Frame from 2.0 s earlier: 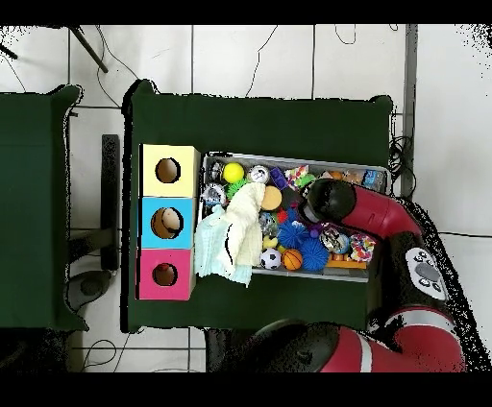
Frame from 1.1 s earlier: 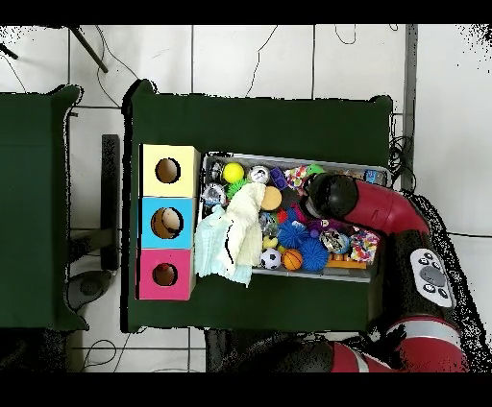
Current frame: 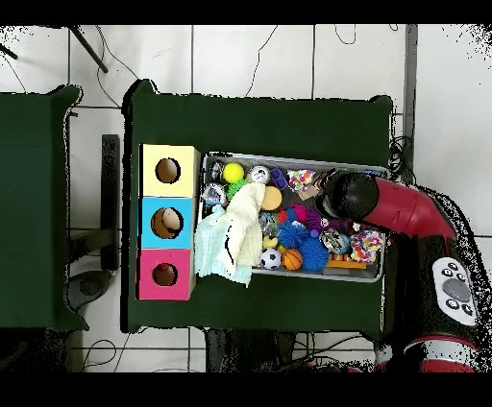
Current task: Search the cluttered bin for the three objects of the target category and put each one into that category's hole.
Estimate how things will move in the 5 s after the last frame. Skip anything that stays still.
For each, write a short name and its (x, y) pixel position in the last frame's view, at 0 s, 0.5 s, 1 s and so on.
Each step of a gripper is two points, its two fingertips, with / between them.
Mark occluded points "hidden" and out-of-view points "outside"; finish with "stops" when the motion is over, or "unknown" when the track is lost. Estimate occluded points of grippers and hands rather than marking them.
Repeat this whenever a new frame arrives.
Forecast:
multicolour spiky caterpillar: (337, 190) (336, 192) (336, 192) (336, 192) (336, 192) (336, 192) (336, 192) (335, 194) (327, 206) (327, 206) (305, 200)
crumpled printed wrapper: (331, 240) (331, 240) (331, 240) (331, 240) (331, 240) (331, 240) (331, 240) hidden (334, 255) (334, 260) hidden
gripper: (335, 183)/(347, 194) (380, 181)/(391, 193) (408, 198)/(419, 211) (393, 207)/(405, 220) (373, 199)/(386, 210) (367, 195)/(380, 206) (352, 203)/(364, 213) (334, 207)/(345, 217) (328, 213)/(338, 222) (331, 216)/(340, 226) (307, 223)/(316, 235)

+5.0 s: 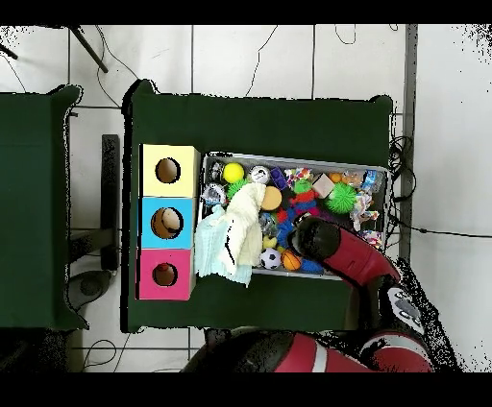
small soccer ball: (270, 259) (270, 259) (270, 259) hidden hidden hidden (280, 258) stops
small basketball: (291, 260) (291, 260) (291, 260) hidden hidden hidden (301, 256) stops
blue spiky ball: (311, 260) (310, 260) hidden (312, 250) (311, 253) (312, 251) hidden (320, 255) (322, 254) stops
crumpled printed wrapper: hidden hidden hidden (334, 258) (334, 258) (334, 258) hidden hidden hidden hidden (344, 259)
gripper: (307, 223)/(316, 235) (296, 222)/(302, 234) (290, 220)/(296, 233) (264, 224)/(269, 237) (266, 225)/(270, 239) (284, 231)/(289, 245) (321, 248)/(325, 262) (329, 252)/(334, 265) (333, 247)/(341, 259) (340, 233)/(349, 245) (353, 212)/(363, 224)

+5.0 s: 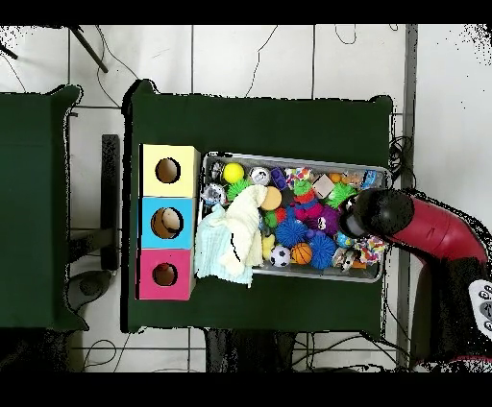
small soccer ball: (280, 256) (280, 256) (280, 256) (280, 256) hidden (280, 256) (280, 256) (281, 255) (285, 250) (287, 248) (293, 244)
small basketball: (301, 253) (301, 253) (301, 253) (301, 253) hidden (301, 253) (301, 253) (302, 252) (306, 248) (308, 246) (314, 243)
gripper: (353, 211)/(363, 223) (353, 207)/(363, 220) (321, 210)/(333, 221) (293, 212)/(304, 222) (268, 230)/(280, 239) (257, 254)/(269, 261) (255, 261)/(268, 266) (266, 260)/(279, 266) (278, 252)/(290, 258) (278, 252)/(291, 257) (284, 249)/(296, 255)

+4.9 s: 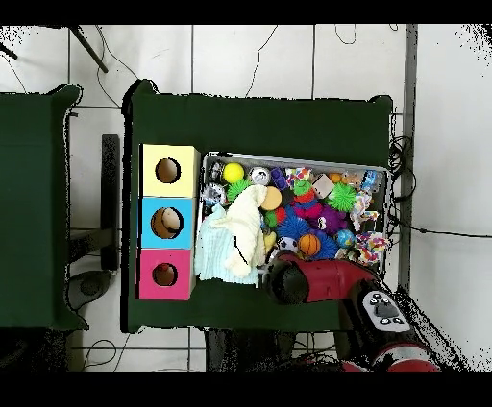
small soccer ball: (288, 247) (313, 233) (319, 226) (322, 224) (334, 216) (347, 208) (345, 205) (327, 204) stops
small basketball: (309, 245) (334, 237) (341, 233) hidden hidden hidden hidden hidden (338, 240) stops
blue spiky ball: (294, 229) (308, 212) (310, 210) (311, 209) (310, 211) (306, 213) (304, 215) (305, 217) stops
blue spiky ball: (324, 248) hidden hidden hidden (315, 255) (315, 254) (315, 253) hidden hidden (317, 251) (317, 251)
purple spiky toy with eyes: (326, 221) (337, 217) (339, 216) (340, 215) (338, 217) (334, 217) (333, 218) (337, 220) stops
gripper: (280, 251)/(293, 257) (303, 232)/(314, 239) (307, 226)/(319, 232) (306, 227)/(318, 234) (312, 223)/(325, 229) (316, 215)/(329, 222) (311, 217)/(325, 223) (288, 230)/(303, 235) (272, 235)/(286, 239) (261, 244)/(275, 247) (262, 243)/(276, 247)

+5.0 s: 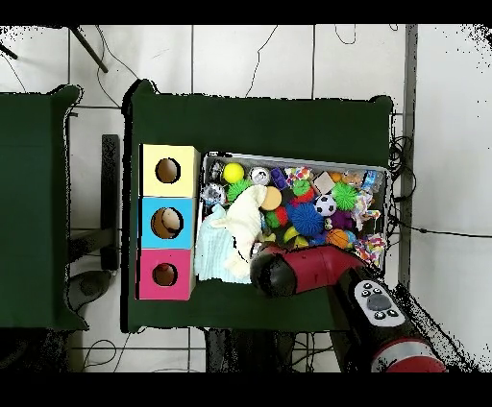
cream cloth: (242, 230) (248, 229) (248, 229) (248, 229) (248, 229) (248, 227) (248, 227) (248, 227) (249, 227) (250, 225) (253, 224)
light blue cloth: (223, 247) (228, 248) (231, 249) (231, 249) (231, 249) (228, 248) (227, 247) (227, 247) (227, 248) (231, 247) (236, 245)
gripper: (262, 243)/(276, 247) (276, 238)/(289, 242) (278, 237)/(291, 241) (279, 237)/(293, 241) (279, 236)/(293, 241) (265, 243)/(279, 249) (259, 244)/(273, 251) (259, 245)/(273, 252) (255, 246)/(268, 254) (262, 249)/(274, 257) (272, 240)/(284, 247)

